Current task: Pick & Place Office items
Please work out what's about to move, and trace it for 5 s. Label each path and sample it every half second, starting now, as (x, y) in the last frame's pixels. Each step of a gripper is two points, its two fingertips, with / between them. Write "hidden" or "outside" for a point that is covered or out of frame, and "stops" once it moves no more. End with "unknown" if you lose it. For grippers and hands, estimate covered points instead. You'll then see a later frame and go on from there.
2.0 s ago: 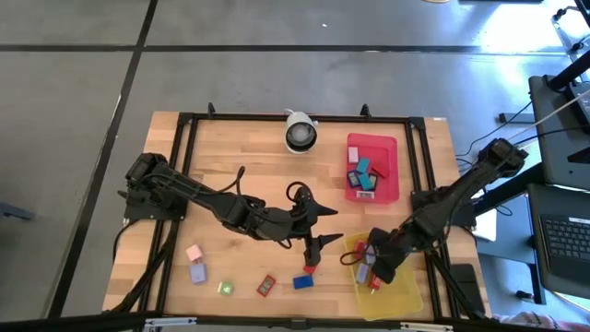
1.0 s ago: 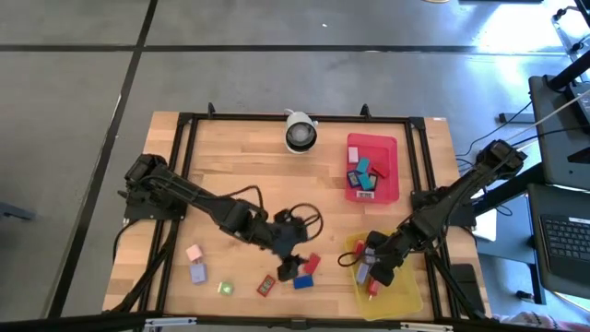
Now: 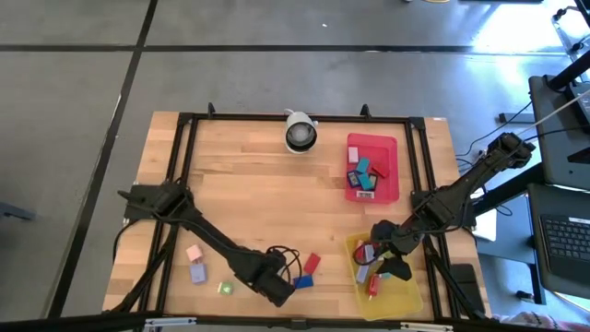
red box with dark label: hidden (265, 287) (259, 286) hidden (328, 230) hidden hidden hidden hidden hidden hidden
robot's left gripper: (262, 275)/(274, 287) (257, 278)/(269, 289) (256, 278)/(264, 282) (295, 247)/(303, 253) (328, 221)/(334, 229) (336, 212)/(342, 220) (335, 208)/(342, 218) (336, 209)/(346, 224) (334, 205)/(346, 219) (334, 194)/(347, 207) (335, 185)/(346, 198)
robot's right gripper: (377, 273)/(375, 257) (378, 268)/(375, 252) (372, 260)/(369, 244) (357, 243)/(360, 229) (336, 232)/(337, 222) (332, 221)/(335, 214) (333, 217)/(334, 215) (334, 215)/(335, 213) (349, 196)/(350, 194) (369, 172)/(371, 170) (373, 168)/(376, 166)

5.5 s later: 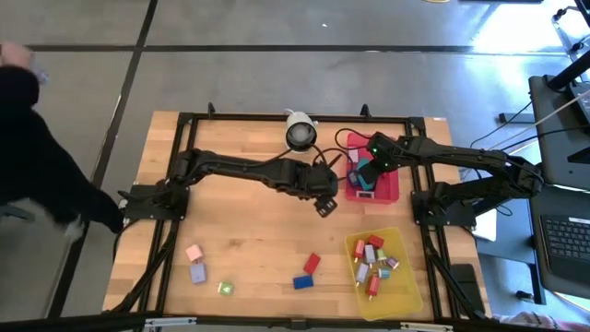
lavender multi-port charger: (197, 272) (197, 272) (197, 272) (197, 272) hidden hidden hidden hidden hidden hidden (204, 251)
robot's left gripper: (315, 185)/(326, 197) (271, 193)/(278, 206) (249, 228)/(258, 245) (229, 253)/(241, 270) (190, 282)/(210, 287) (188, 277)/(207, 279) (194, 276)/(211, 278) (199, 275)/(210, 277) (213, 268)/(226, 275) (220, 246)/(226, 259) (210, 247)/(215, 261)
robot's right gripper: (373, 167)/(376, 165) (369, 169)/(378, 163) (365, 168)/(378, 163) (363, 173)/(375, 168) (362, 172)/(374, 168) (360, 172)/(372, 168) (359, 172)/(371, 167) (355, 170)/(367, 166) stops

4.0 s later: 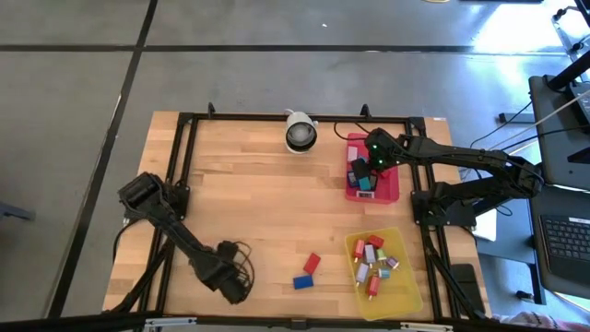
lavender multi-port charger: hidden hidden (204, 251) (203, 250) (206, 254) (221, 254) (258, 224) (307, 178) (327, 168) (339, 163) (353, 165)
robot's left gripper: (213, 268)/(226, 275) (220, 246)/(226, 259) (210, 247)/(215, 261) (199, 242)/(205, 255) (200, 243)/(209, 257) (214, 251)/(221, 262) (266, 216)/(272, 228) (307, 166)/(314, 179) (331, 158)/(335, 175) (339, 154)/(343, 172) (359, 149)/(362, 171)
robot's right gripper: (354, 171)/(366, 167) (354, 170)/(365, 167) (353, 171)/(365, 168) (353, 171)/(365, 167) (353, 171)/(365, 167) (353, 172)/(365, 167) (335, 168)/(342, 165) (328, 174)/(327, 170) (340, 164)/(328, 160) (343, 166)/(330, 163) (378, 155)/(355, 148)

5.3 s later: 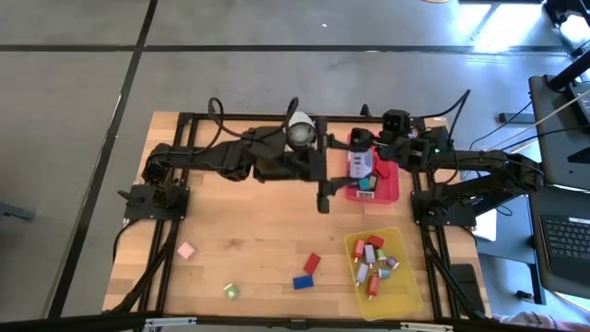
lavender multi-port charger: (360, 163) (360, 152) (361, 151) (362, 148) (362, 140) (360, 130) (352, 150) hidden hidden (391, 221) (385, 239)
robot's left gripper: (367, 154)/(367, 177) (368, 142)/(368, 165) (368, 134)/(368, 157) (368, 137)/(368, 160) (366, 131)/(367, 160) (350, 121)/(355, 146) (323, 101)/(339, 123) (314, 96)/(332, 116) (303, 94)/(322, 111) (302, 98)/(321, 114) (311, 110)/(328, 128)
robot's right gripper: (379, 150)/(356, 145) (380, 149)/(355, 142) (375, 148)/(352, 142) (369, 149)/(357, 146) (369, 148)/(359, 146) (367, 130)/(358, 128) (347, 148)/(343, 149) (377, 164)/(383, 160) (386, 198)/(390, 193) (398, 232)/(396, 224) (389, 240)/(387, 233)

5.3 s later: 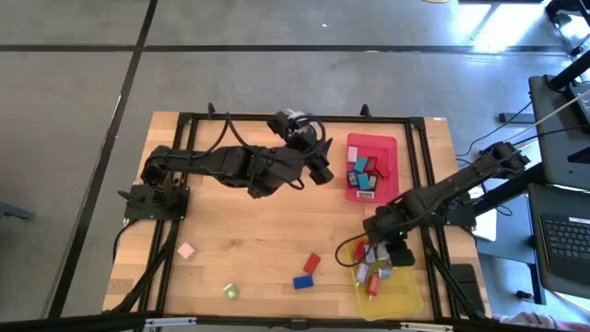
green and white charger: (230, 290) (230, 290) (230, 290) (230, 290) hidden hidden hidden hidden hidden (299, 198) (315, 189)
small purple charger: (392, 263) hidden (399, 273) stops
robot's left gripper: (316, 118)/(331, 138) (308, 128)/(322, 148) (304, 193)/(313, 212) (238, 268)/(253, 281) (222, 279)/(237, 290) (223, 280)/(237, 292) (225, 286)/(238, 298) (231, 287)/(240, 293) (277, 249)/(286, 255) (298, 190)/(304, 196) (318, 186)/(322, 192)
robot's right gripper: (390, 253)/(387, 245) (385, 260)/(384, 244) (382, 234)/(381, 217) (376, 222)/(375, 204) (369, 224)/(368, 206) (361, 225)/(361, 208) (359, 223)/(360, 206) (356, 221)/(358, 204) (334, 225)/(331, 204) (325, 218)/(322, 195) (315, 200)/(317, 177)

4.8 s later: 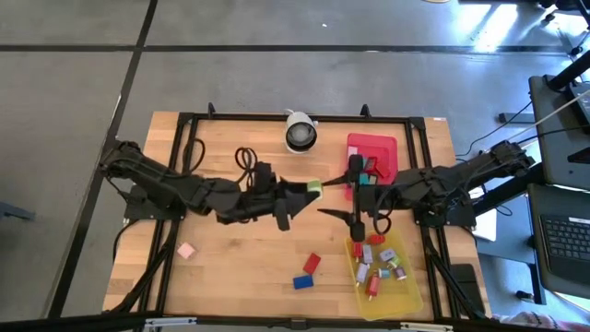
green and white charger: (314, 188) (317, 191) (319, 200) (320, 203) (320, 205) (320, 205) (328, 204) (338, 203) (344, 202) hidden hidden
robot's left gripper: (316, 186)/(320, 193) (318, 186)/(322, 193) (320, 195)/(323, 202) (322, 195)/(323, 202) (321, 203)/(323, 210) (321, 201)/(324, 208) (321, 202)/(324, 209) (321, 192)/(326, 200) (323, 185)/(329, 194) (313, 199)/(321, 212) (280, 217)/(289, 234)
robot's right gripper: (317, 208)/(317, 185) (315, 195)/(318, 172) (315, 192)/(319, 170) (316, 205)/(317, 183) (316, 212)/(315, 188) (318, 218)/(315, 194) (318, 215)/(316, 200) (322, 216)/(320, 202) (361, 229)/(359, 219) (393, 270)/(394, 261) (389, 280)/(391, 268)

